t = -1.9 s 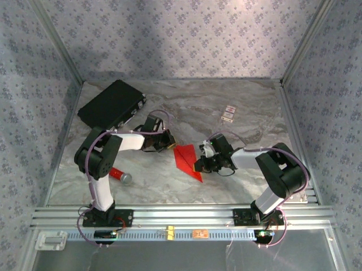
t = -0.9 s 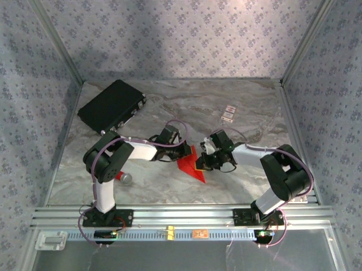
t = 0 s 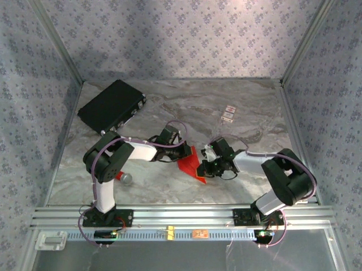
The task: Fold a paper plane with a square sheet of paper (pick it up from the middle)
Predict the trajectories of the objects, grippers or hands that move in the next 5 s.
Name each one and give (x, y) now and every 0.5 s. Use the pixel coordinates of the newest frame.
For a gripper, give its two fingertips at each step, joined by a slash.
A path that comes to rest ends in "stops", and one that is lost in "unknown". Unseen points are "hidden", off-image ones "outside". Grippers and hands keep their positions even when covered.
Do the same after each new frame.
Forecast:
red folded paper: (189, 161) (189, 161) (189, 161) (189, 161) (189, 161) (189, 161) (189, 161) (189, 160) (189, 160) (197, 155) (205, 150)
robot's left gripper: (191, 153)/(191, 153) (191, 154)/(191, 154) (190, 153)/(191, 153) (190, 153)/(190, 153) (190, 153)/(190, 153) (190, 153)/(190, 153) (190, 153)/(190, 153) (190, 153)/(190, 153) (190, 153)/(191, 152) (185, 146)/(192, 142) (169, 148)/(178, 143)
robot's right gripper: (197, 176)/(197, 176) (203, 183)/(204, 183) (204, 180)/(208, 181) (204, 182)/(208, 183) (204, 182)/(207, 183) (202, 180)/(206, 182) (202, 180)/(205, 181) (199, 174)/(202, 176) (199, 170)/(201, 171) (205, 165)/(205, 165) (223, 151)/(223, 150)

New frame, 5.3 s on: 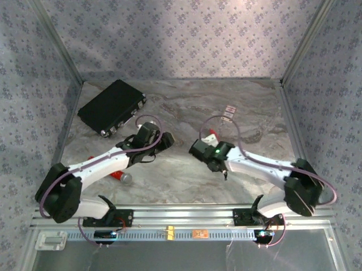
red folded paper: (210, 147) (198, 159) stops
robot's left gripper: (161, 145)/(171, 139) (147, 149)/(158, 141) (156, 151)/(164, 146) (166, 152)/(171, 149) (177, 148)/(180, 146) (196, 149)/(198, 148) (196, 155)/(197, 155) (195, 155)/(196, 154) (195, 155)/(196, 154) (195, 155)/(196, 154) (190, 152)/(194, 150)
robot's right gripper: (221, 157)/(222, 156) (192, 171)/(198, 167) (199, 159)/(201, 159) (195, 164)/(196, 164) (197, 159)/(198, 161) (215, 155)/(217, 157) (210, 158)/(213, 159) (208, 161)/(211, 163) (204, 155)/(207, 157) (202, 150)/(205, 152) (205, 152)/(205, 152)

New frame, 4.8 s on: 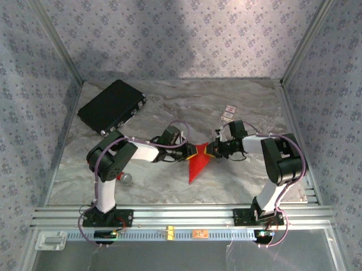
red folded paper: (199, 160) (202, 156) (204, 154) stops
robot's left gripper: (195, 154)/(197, 153) (189, 151)/(195, 150) (199, 164)/(207, 170) (193, 164)/(201, 170) (194, 165)/(198, 169) (194, 165)/(197, 168) (194, 166)/(196, 168) (194, 166)/(196, 167) (194, 167)/(195, 168) (195, 167)/(195, 167) (196, 167)/(199, 168)
robot's right gripper: (204, 153)/(204, 153) (210, 152)/(210, 153) (211, 149)/(211, 149) (211, 149)/(211, 150) (211, 149)/(211, 150) (211, 149)/(211, 150) (211, 149)/(211, 150) (211, 151)/(211, 151) (211, 151)/(211, 152) (215, 150)/(220, 155) (215, 153)/(220, 158)

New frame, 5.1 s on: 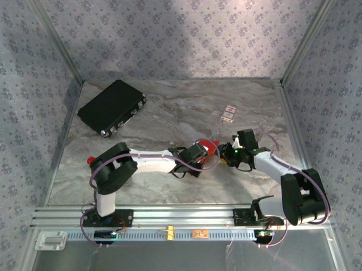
robot's right gripper: (215, 154)/(220, 158) (213, 156)/(218, 160) (209, 151)/(214, 156) (209, 149)/(214, 155) (209, 149)/(214, 155) (211, 153)/(211, 154) (211, 153)/(211, 154) (211, 152)/(212, 154) (214, 148)/(218, 152) (215, 148)/(219, 150) (208, 156)/(210, 157)

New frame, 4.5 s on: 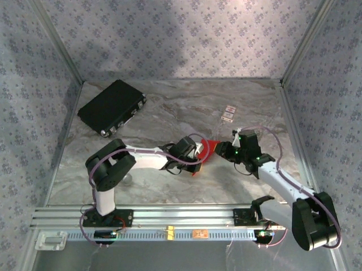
robot's right gripper: (215, 148)/(219, 150) (208, 156)/(210, 157) (207, 157)/(208, 158) (203, 156)/(204, 157) (201, 154)/(202, 155) stops

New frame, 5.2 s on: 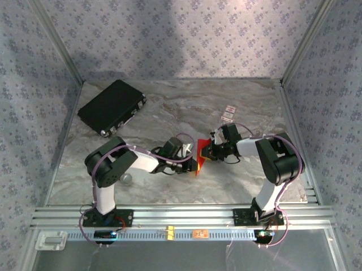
robot's left gripper: (199, 170)/(199, 169) (198, 172)/(198, 172) (197, 174)/(198, 174) (196, 175)/(196, 175) (195, 176)/(195, 176) (190, 180)/(191, 179) (204, 164)/(204, 164) (204, 165)/(204, 165) (203, 167)/(203, 167) (200, 170)/(200, 170) (193, 179)/(193, 179)

